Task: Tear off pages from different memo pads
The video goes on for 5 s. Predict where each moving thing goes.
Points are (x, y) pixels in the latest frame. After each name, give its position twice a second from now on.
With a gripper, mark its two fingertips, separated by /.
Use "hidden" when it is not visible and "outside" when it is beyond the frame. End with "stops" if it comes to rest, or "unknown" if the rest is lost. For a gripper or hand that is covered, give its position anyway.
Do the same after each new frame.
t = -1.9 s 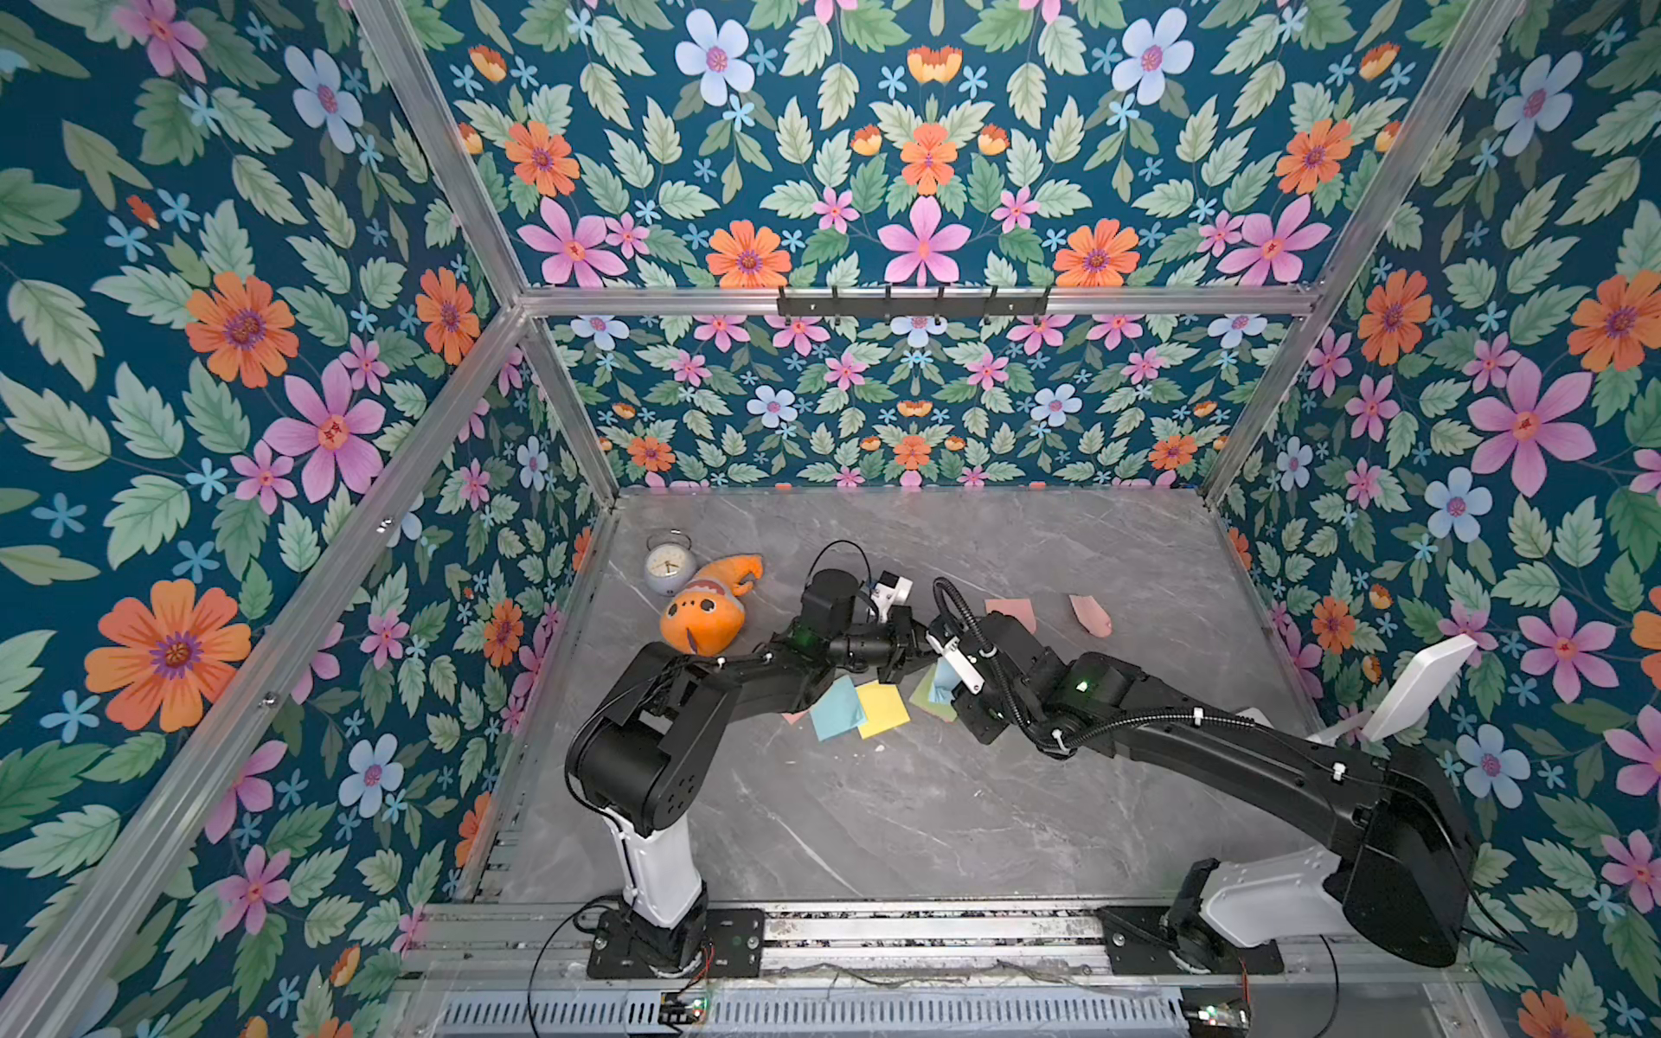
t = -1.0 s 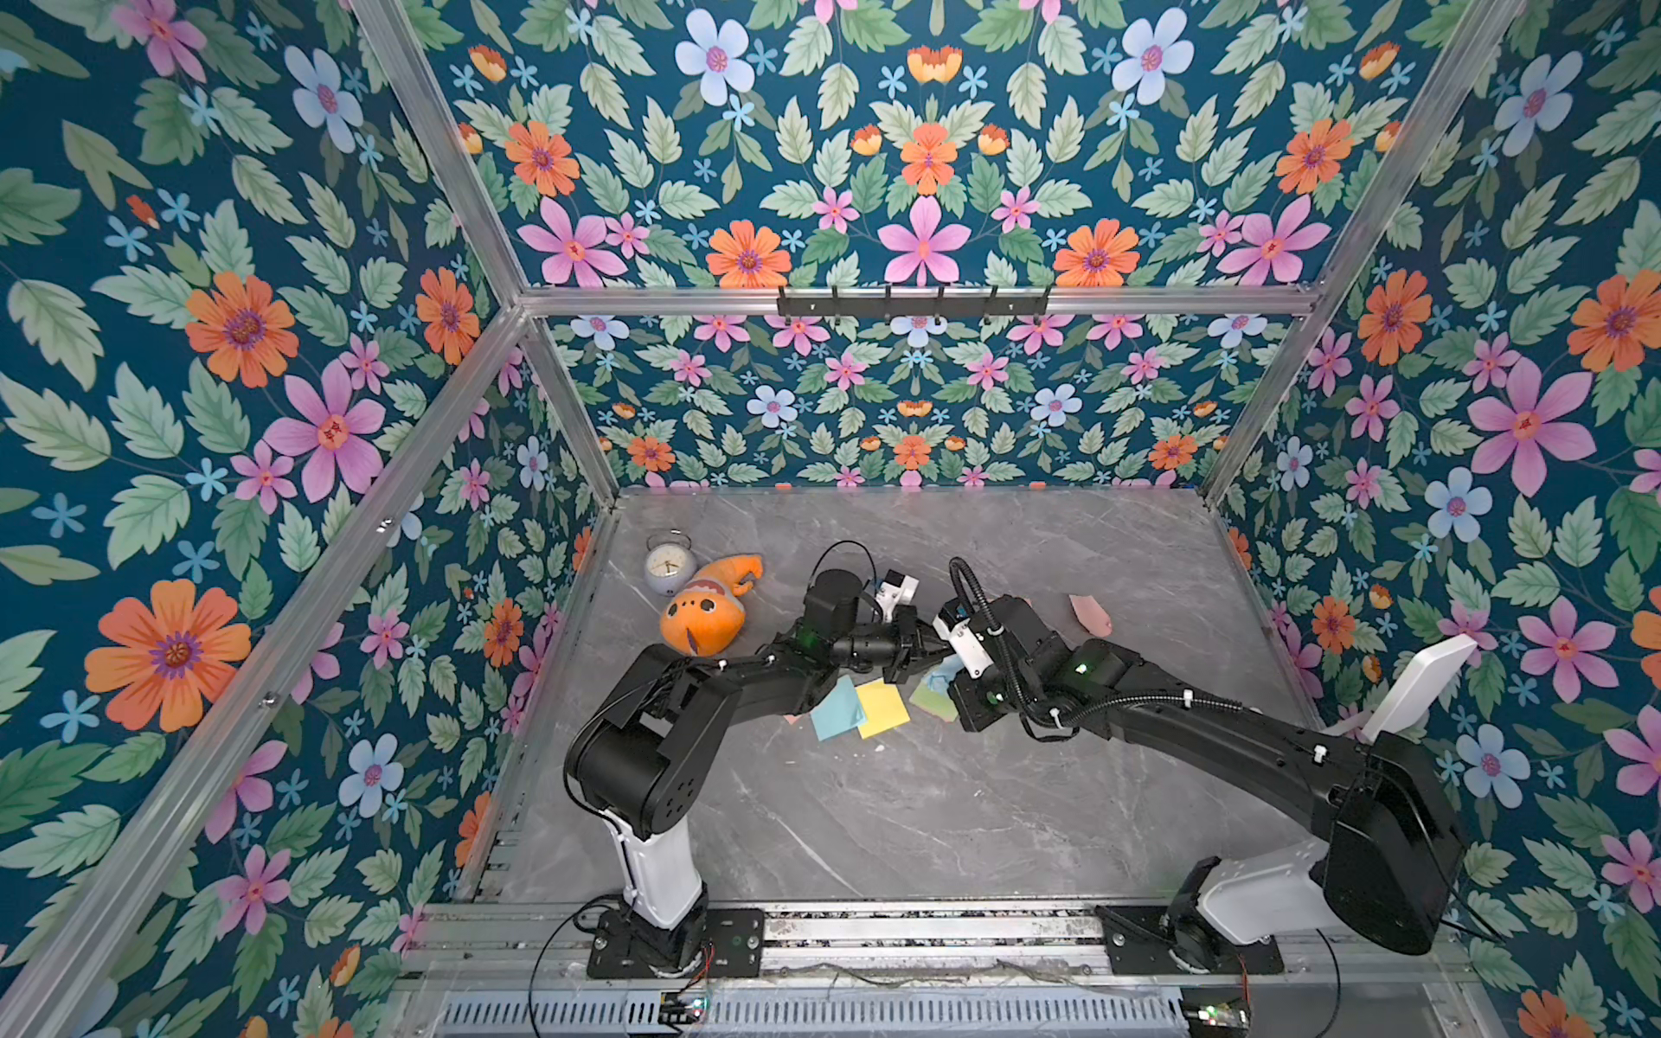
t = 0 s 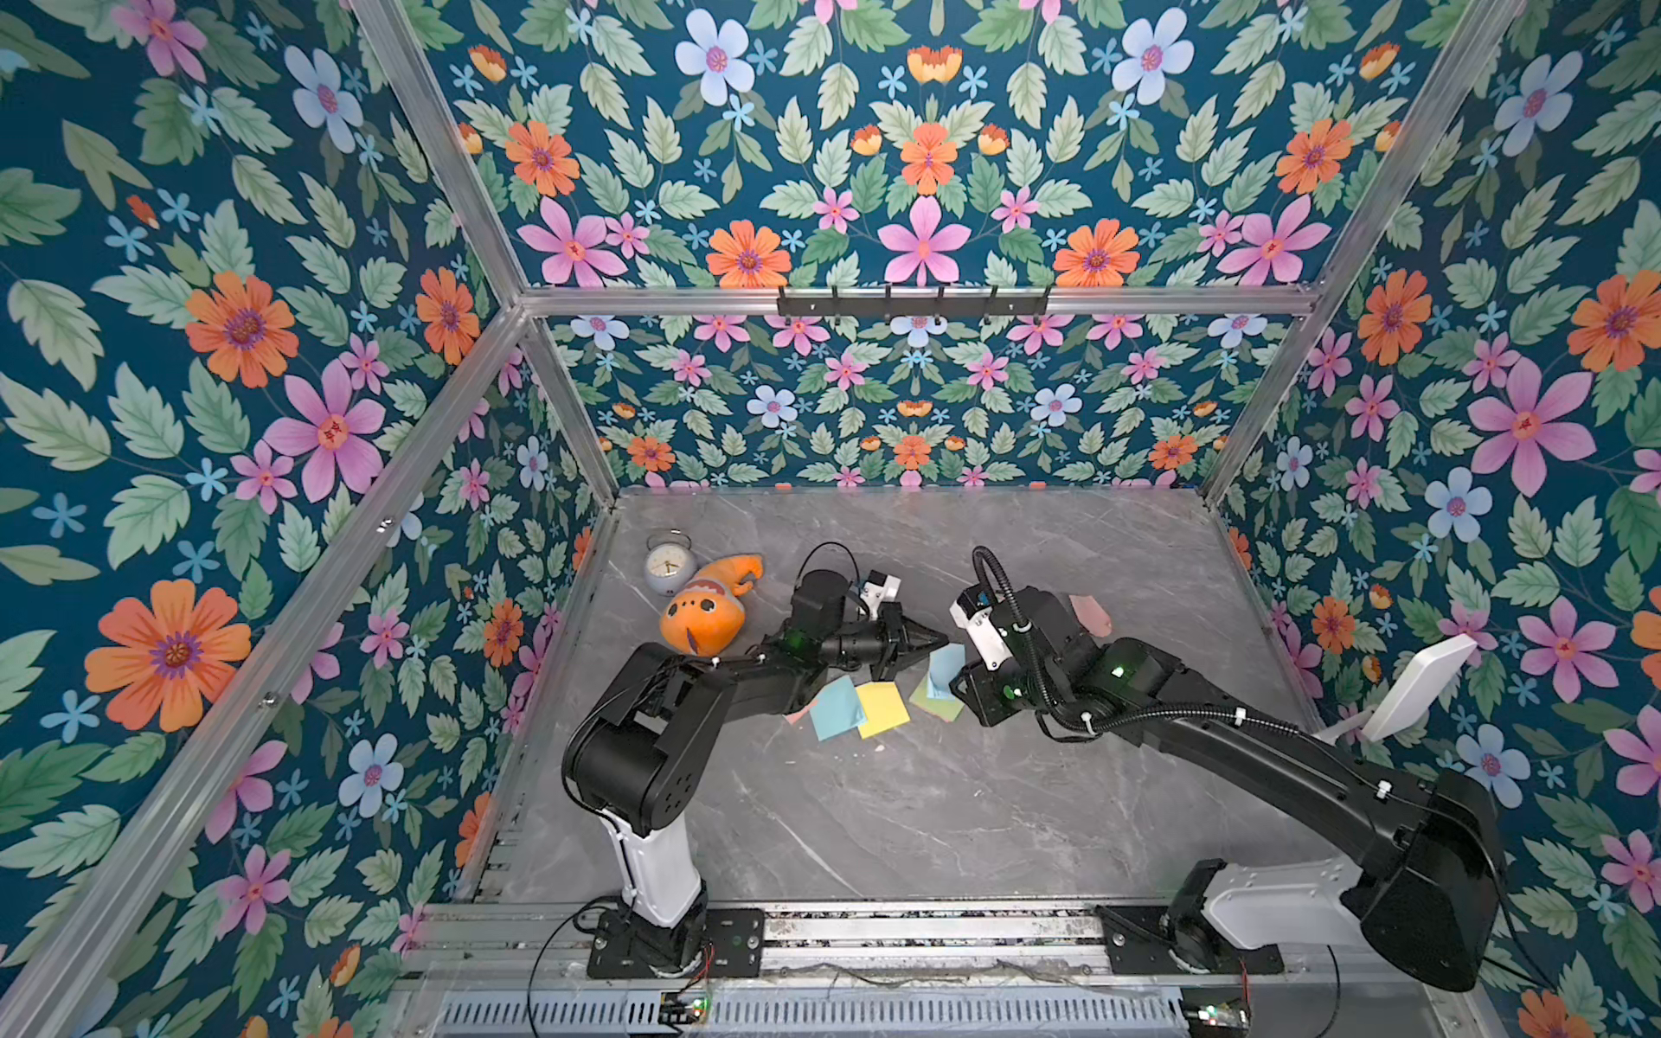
robot's right gripper: (950, 687)/(965, 679) (933, 687)/(949, 678) (942, 686)/(952, 681) (939, 687)/(951, 681) (935, 689)/(950, 680) (949, 680)/(958, 674) (983, 678)/(1010, 678) (957, 677)/(972, 682) (963, 673)/(965, 674) (960, 670)/(961, 672) (950, 686)/(970, 678)

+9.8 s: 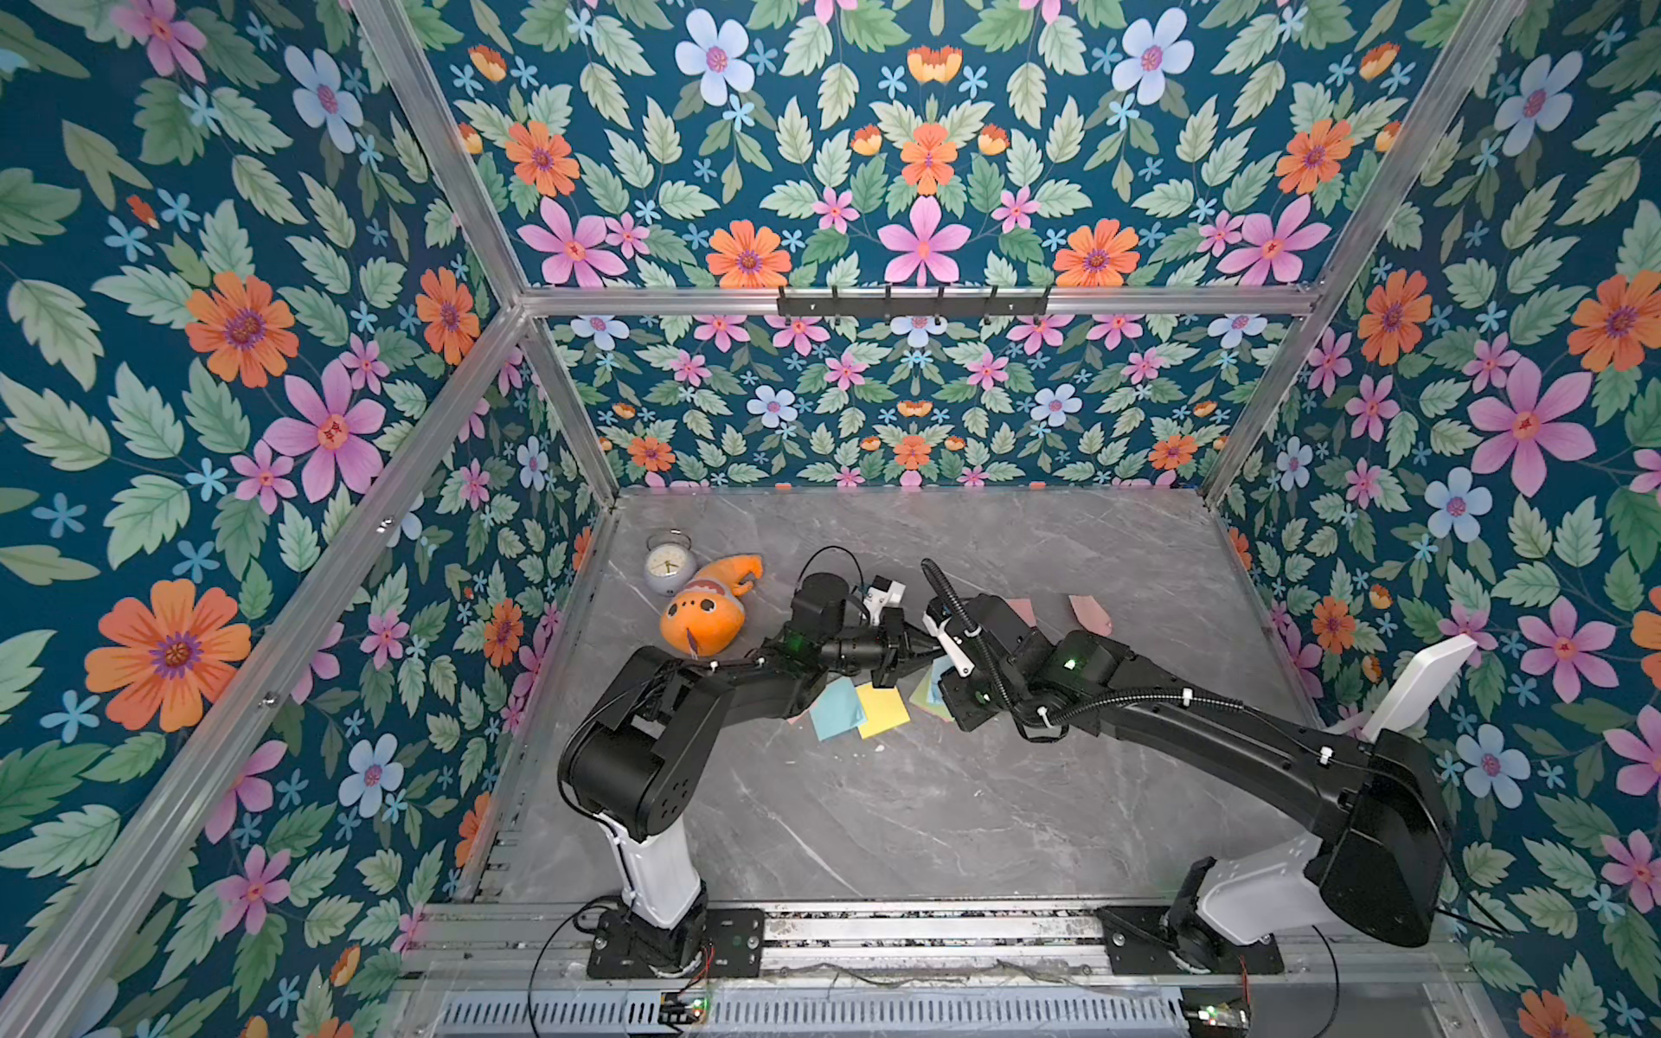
robot's right gripper: (942, 690)/(955, 682) (946, 683)/(954, 677) (956, 668)/(956, 667) (966, 650)/(966, 650) (975, 640)/(975, 640) (972, 645)/(972, 645) (975, 689)/(989, 673) (960, 692)/(973, 677) (960, 679)/(964, 675) stops

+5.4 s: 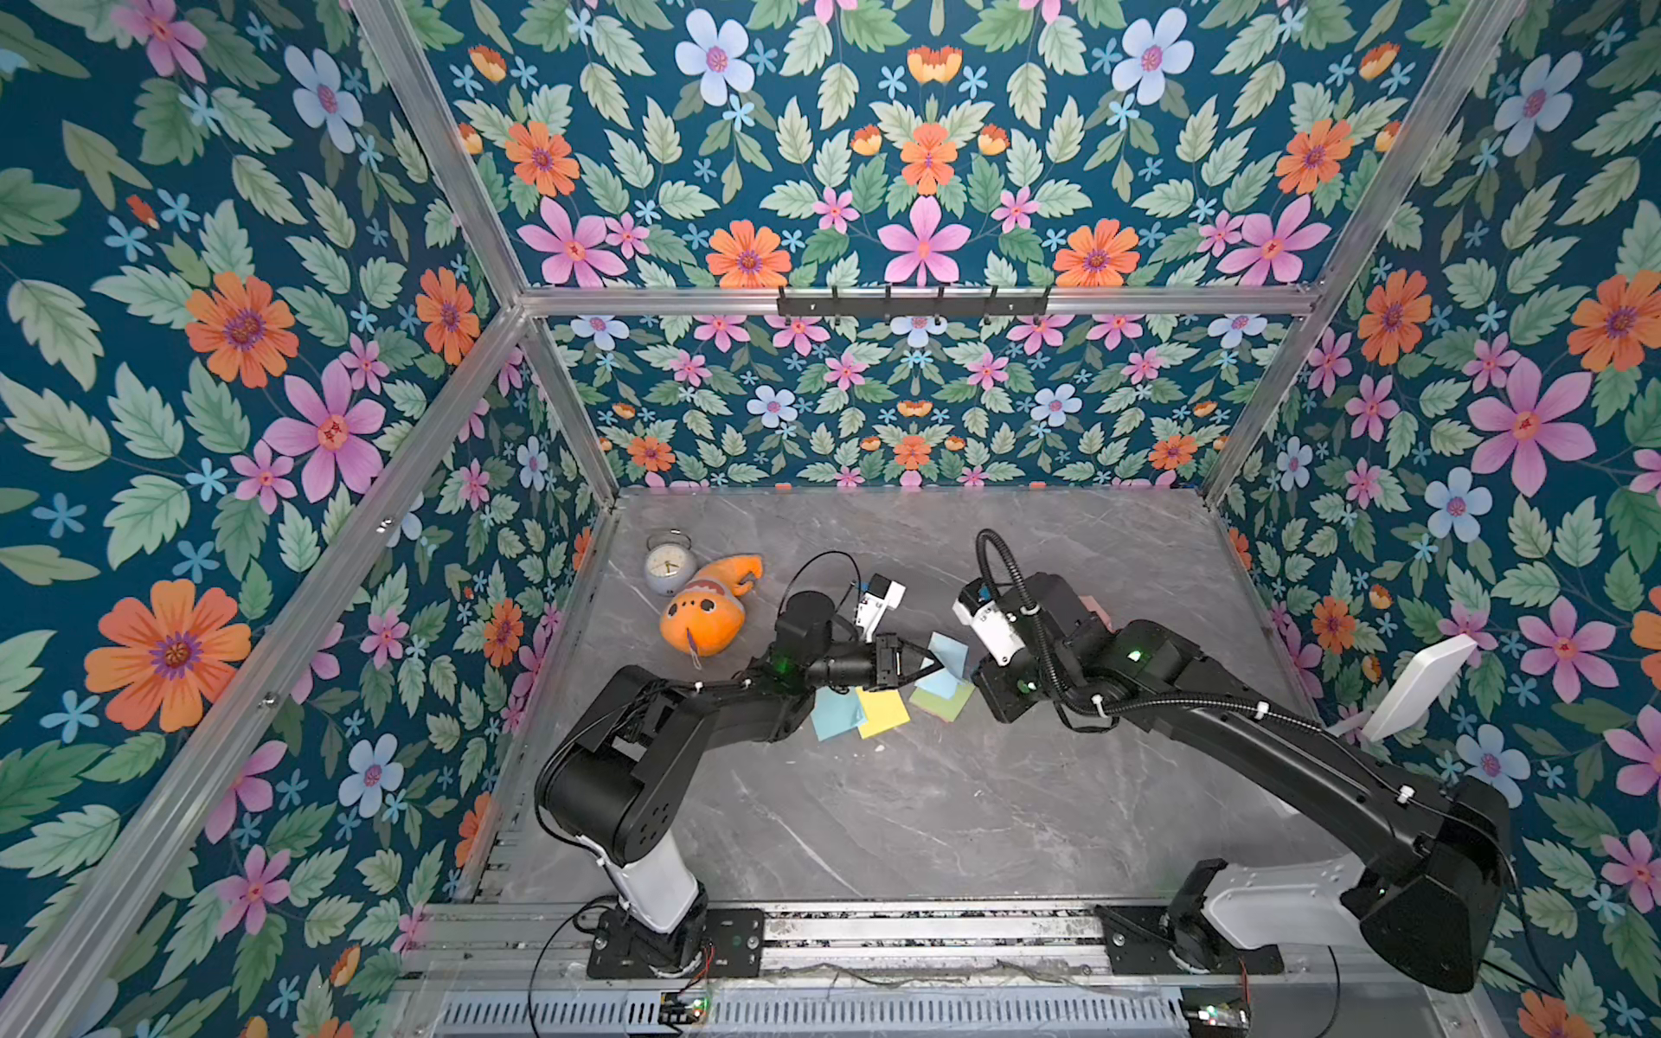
light blue memo pad: (942, 664) (945, 664) (945, 666) (945, 667) (945, 667) (939, 657) (955, 615) stops
light blue memo page: (947, 657) (952, 657) hidden hidden (952, 651) hidden hidden (1108, 677) (1108, 677) hidden hidden
robot's left gripper: (943, 660)/(943, 660) (947, 661)/(947, 661) (951, 661)/(951, 661) (950, 660)/(950, 660) (949, 664)/(949, 664) (943, 654)/(943, 654) (959, 611)/(959, 611) (968, 624)/(968, 624) (937, 617)/(955, 611) (903, 664)/(928, 662) (921, 692)/(935, 692)
robot's right gripper: (972, 679)/(975, 677) (963, 682)/(976, 673) (948, 687)/(962, 676) (942, 690)/(963, 669) (973, 653)/(973, 653) (1051, 632)/(1051, 632) (1112, 654)/(1112, 654) (1083, 665)/(1113, 666) (1057, 654)/(1090, 653) (972, 692)/(998, 705) (949, 700)/(965, 717)

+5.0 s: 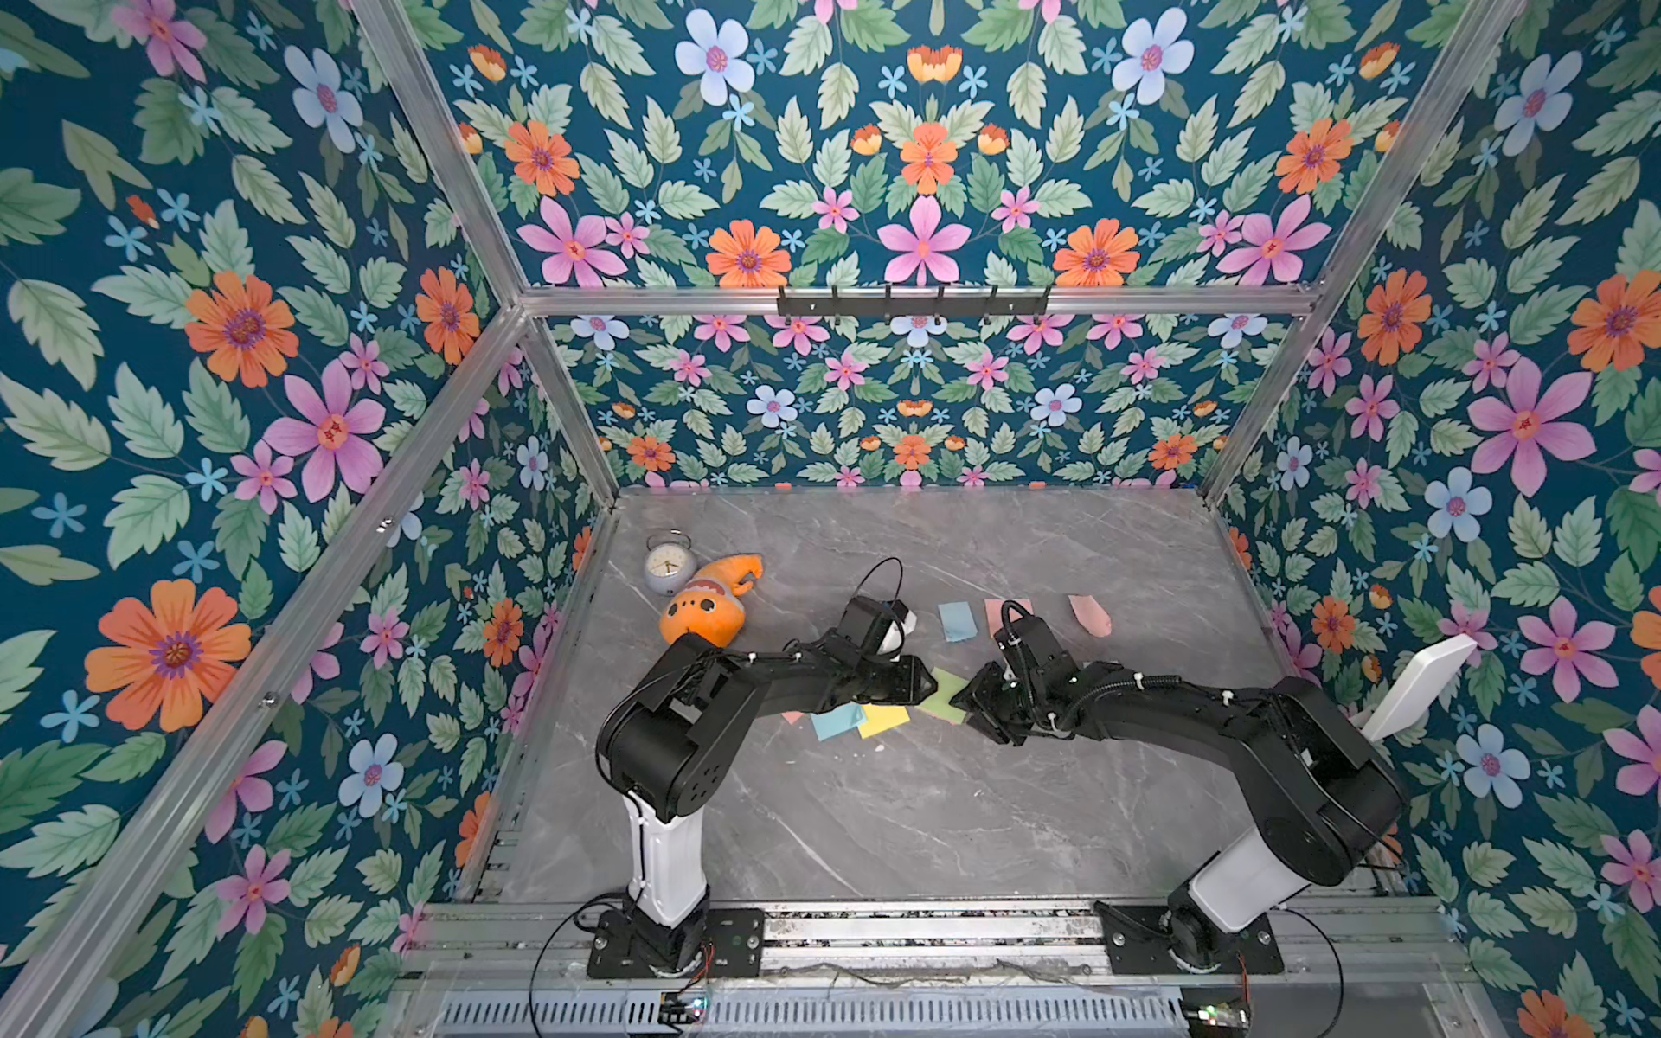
green memo pad: (945, 695) (945, 695) (945, 688) (952, 651) (945, 659) (942, 662) (937, 671) (932, 682) stops
robot's left gripper: (920, 690)/(935, 690) (921, 698)/(934, 697) (913, 693)/(927, 691) (901, 643)/(918, 635) (922, 632)/(928, 629) (928, 631)/(928, 631) (919, 647)/(919, 647) (928, 655)/(928, 655) stops
robot's right gripper: (950, 700)/(966, 717) (949, 703)/(961, 715) (948, 693)/(949, 694) (962, 664)/(963, 665) (958, 671)/(958, 671) (955, 672)/(960, 679) (948, 702)/(973, 691) (932, 714)/(957, 695) (937, 703)/(958, 688) (935, 700)/(952, 688) (939, 695)/(944, 691)

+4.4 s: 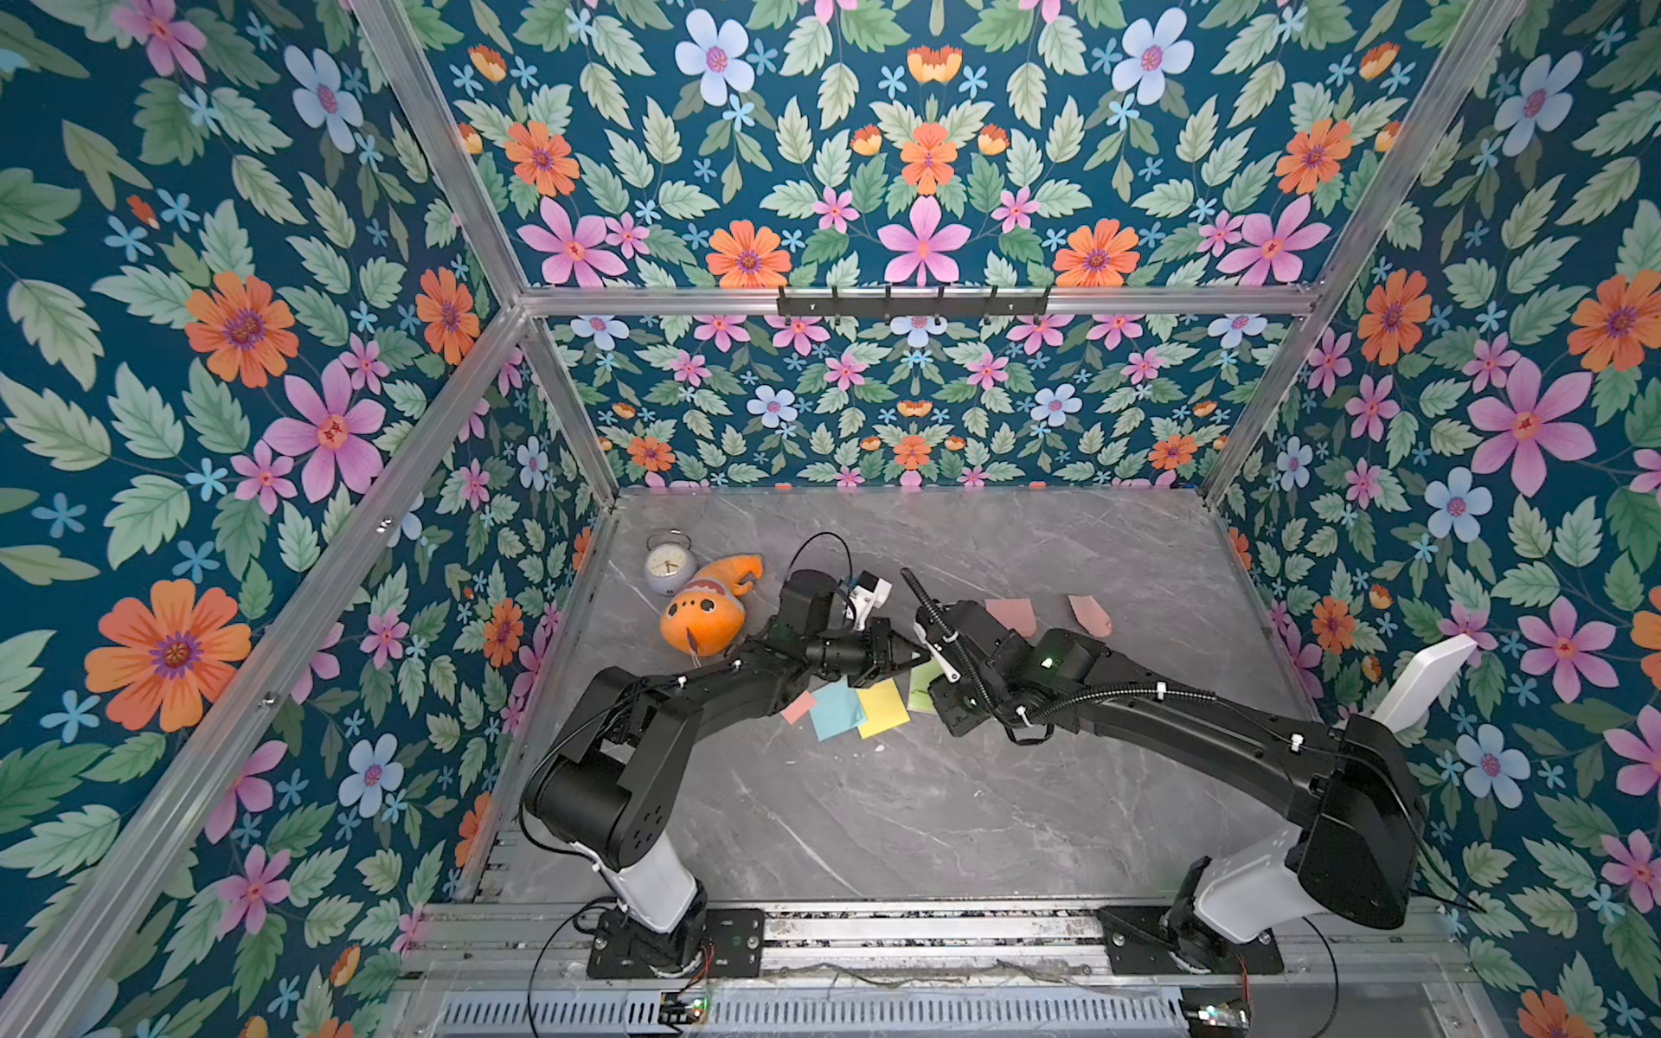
green memo pad: (932, 685) (932, 688) (932, 690) (929, 693) (929, 693) (929, 695) (927, 697) (924, 698) (924, 708) stops

